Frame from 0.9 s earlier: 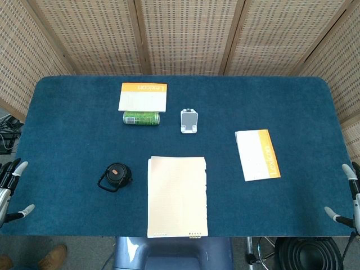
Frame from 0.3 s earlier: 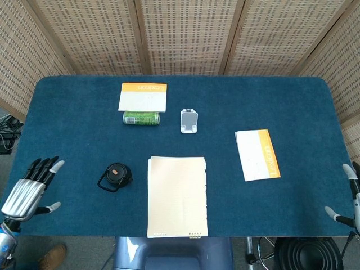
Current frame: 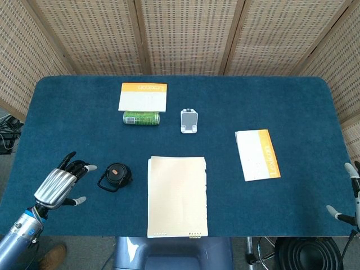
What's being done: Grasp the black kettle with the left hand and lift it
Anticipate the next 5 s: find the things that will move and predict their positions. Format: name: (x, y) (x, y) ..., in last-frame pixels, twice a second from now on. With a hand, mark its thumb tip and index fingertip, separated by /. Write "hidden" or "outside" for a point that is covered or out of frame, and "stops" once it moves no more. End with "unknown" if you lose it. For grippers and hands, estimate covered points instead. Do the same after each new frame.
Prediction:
black kettle: (116, 177) (116, 177) (116, 177) (116, 177) (117, 177) (118, 178) (114, 181) (101, 187) (100, 194) (94, 192) (90, 186)
left robot hand: (85, 199)/(96, 168) (100, 204)/(112, 177) (102, 208)/(115, 184) (101, 210)/(114, 187) (103, 212)/(114, 189) (103, 212)/(110, 195) (101, 207)/(99, 199) (101, 204)/(88, 198) (101, 205)/(83, 199) (102, 195)/(77, 196) (96, 184)/(77, 191)

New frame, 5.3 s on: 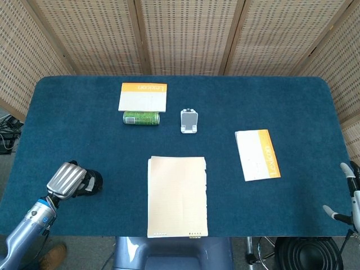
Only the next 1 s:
black kettle: (88, 182) (85, 185) (93, 171)
left robot hand: (93, 178)/(78, 188) (95, 175)/(80, 186) (104, 163)/(89, 172)

